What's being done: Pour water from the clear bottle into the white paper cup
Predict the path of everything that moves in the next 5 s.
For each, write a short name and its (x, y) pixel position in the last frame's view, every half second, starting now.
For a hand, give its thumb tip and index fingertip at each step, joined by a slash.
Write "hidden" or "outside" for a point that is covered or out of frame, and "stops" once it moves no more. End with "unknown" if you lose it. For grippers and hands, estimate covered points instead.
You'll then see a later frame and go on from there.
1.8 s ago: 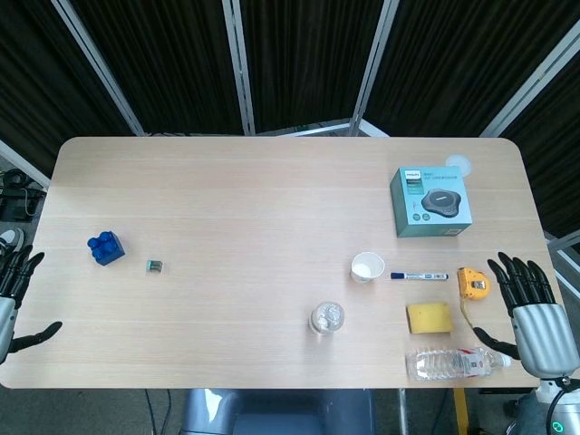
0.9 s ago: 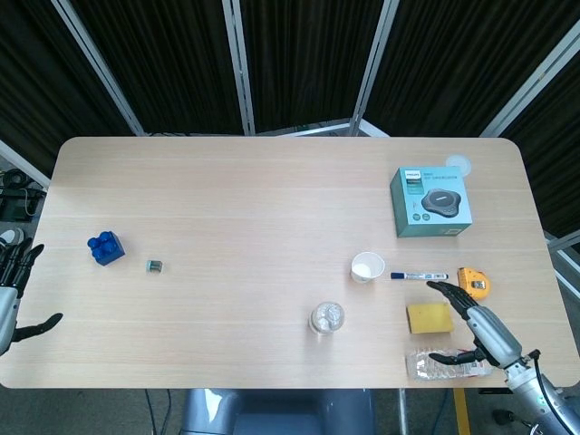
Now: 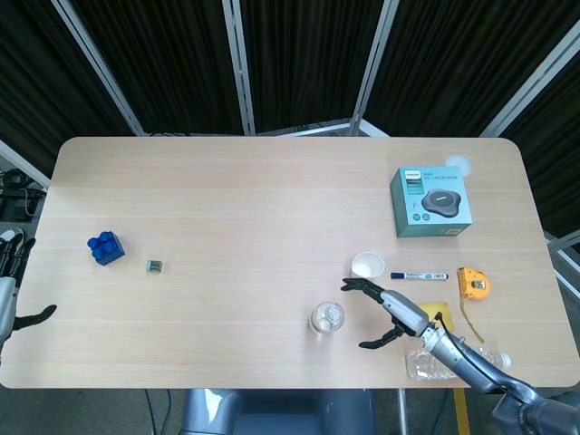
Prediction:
clear uncapped plastic bottle: (326, 318) (326, 318) (326, 318) (326, 317) (328, 313) (355, 296) (418, 263) (433, 262) (437, 257) (441, 253) (444, 250)
right robot hand: (359, 345)/(341, 289) (336, 346)/(318, 292) (325, 345)/(308, 297) (315, 339)/(304, 306) (313, 330)/(310, 314) (338, 313)/(334, 295) (406, 278)/(404, 251) (432, 277)/(426, 248) (436, 272)/(429, 242) (439, 268)/(433, 237) (443, 266)/(437, 233)

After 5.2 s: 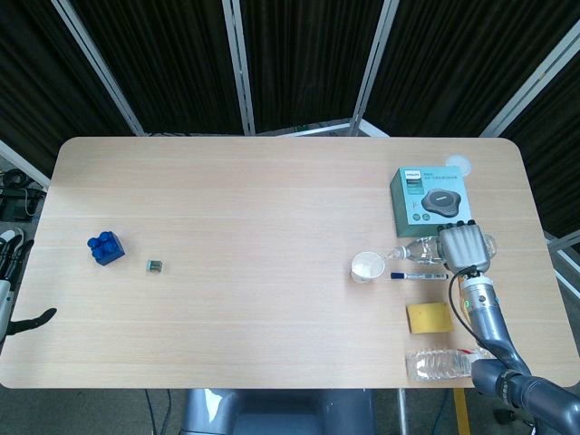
clear uncapped plastic bottle: (446, 249) (447, 249) (444, 249) (440, 250) (423, 254) (385, 275) (343, 292) (322, 303) (315, 312) (317, 315) (326, 315)
right robot hand: (444, 266)/(439, 231) (444, 266)/(439, 230) (442, 266)/(436, 230) (436, 266)/(431, 231) (413, 269)/(414, 239) (369, 291)/(367, 272) (326, 311)/(324, 296) (308, 321)/(304, 306) (303, 328)/(300, 313) (306, 331)/(295, 304) (315, 337)/(302, 298)

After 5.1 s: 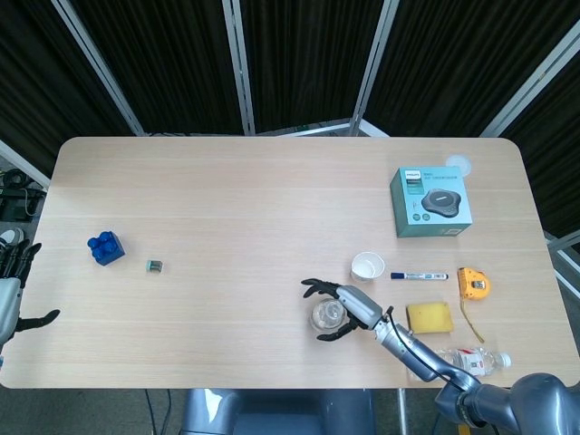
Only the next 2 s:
right robot hand: (317, 338)/(304, 297) (343, 339)/(327, 276) (377, 337)/(360, 274) (446, 318)/(435, 256) (468, 320)/(479, 252)

